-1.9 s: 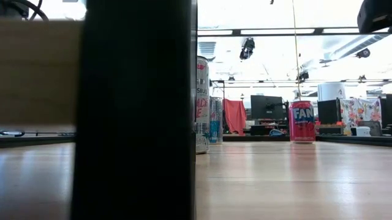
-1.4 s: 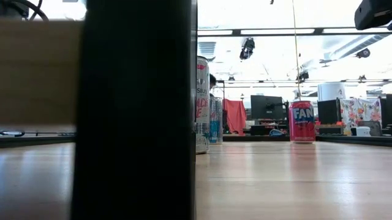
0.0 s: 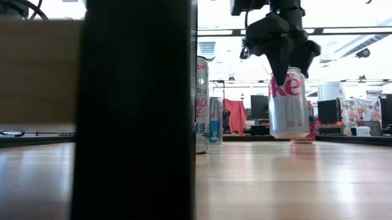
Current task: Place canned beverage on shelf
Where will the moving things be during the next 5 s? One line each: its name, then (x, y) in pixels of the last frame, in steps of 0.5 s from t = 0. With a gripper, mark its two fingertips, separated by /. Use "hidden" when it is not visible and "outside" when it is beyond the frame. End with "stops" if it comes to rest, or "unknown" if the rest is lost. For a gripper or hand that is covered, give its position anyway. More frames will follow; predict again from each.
silver Diet Coke can: (288, 103) (257, 103) (234, 106) (225, 114) (218, 117) stops
right gripper: (280, 86)/(306, 79) (256, 85)/(262, 80) (238, 89)/(232, 84) (230, 98)/(224, 92) (220, 95)/(217, 92) (230, 80)/(233, 85) (275, 68)/(291, 75) outside outside outside outside

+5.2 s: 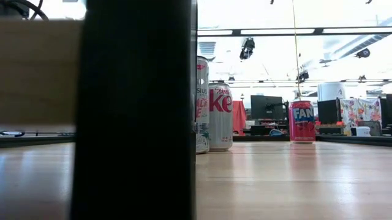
white Celsius Peach Vibe can: hidden hidden hidden (321, 77) (277, 84) (272, 93) (277, 104) (259, 103) (251, 103) stops
right gripper: outside outside outside (312, 36)/(339, 34) (281, 50)/(289, 49) (282, 60)/(274, 59) (287, 71)/(270, 69) (267, 70)/(251, 68) (261, 71)/(244, 68) (264, 71)/(258, 71) (267, 69)/(279, 73)

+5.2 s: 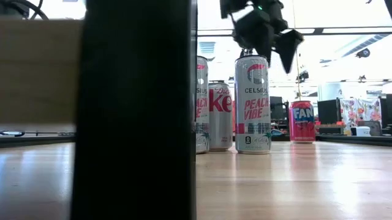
red Fanta can: (302, 122) (302, 122) (302, 122) (302, 122) (302, 122) (297, 122) (284, 118) (270, 115) (257, 116) (245, 118) (240, 119)
right gripper: (268, 68)/(288, 74) (272, 83)/(296, 85) (276, 98)/(304, 97) (279, 104)/(308, 101) (283, 105)/(312, 100) (282, 117)/(311, 112) (270, 114)/(298, 112) (258, 111)/(284, 111) (246, 108)/(272, 110) (233, 106)/(260, 107) (226, 106)/(254, 107)

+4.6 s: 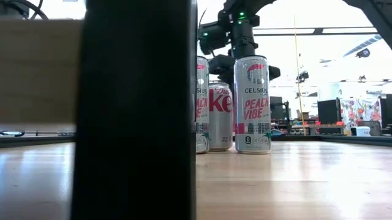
red Fanta can: (243, 118) (239, 119) (235, 119) stops
right gripper: (231, 106)/(257, 107) (225, 107)/(254, 107) (220, 108)/(250, 108) (214, 107)/(246, 107) (209, 105)/(240, 105) (205, 105)/(234, 105) (202, 116)/(230, 116) (202, 114)/(224, 114) (197, 105)/(220, 105) (192, 101)/(215, 101) (187, 100)/(212, 100)

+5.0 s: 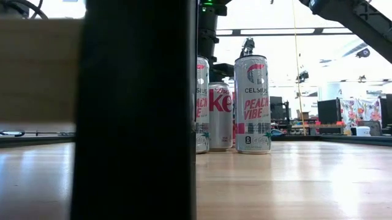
right gripper: (187, 100)/(212, 100) (185, 100)/(215, 100) (192, 71)/(221, 74) (262, 40)/(278, 46) (292, 56)/(304, 68) (293, 70)/(301, 85) (297, 83)/(301, 100) (302, 92)/(306, 110) (303, 99)/(308, 116) stops

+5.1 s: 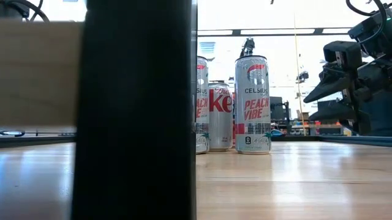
white Celsius Peach Vibe can: (193, 105) (193, 105) (193, 105) (193, 105) (193, 105) (193, 105) (193, 105) (193, 105) (192, 105) (188, 102) (183, 98)
left gripper: outside outside outside outside outside outside (171, 50)/(214, 50) (169, 58)/(212, 58) (170, 71)/(210, 71) (170, 75)/(206, 75) (165, 70)/(200, 70)

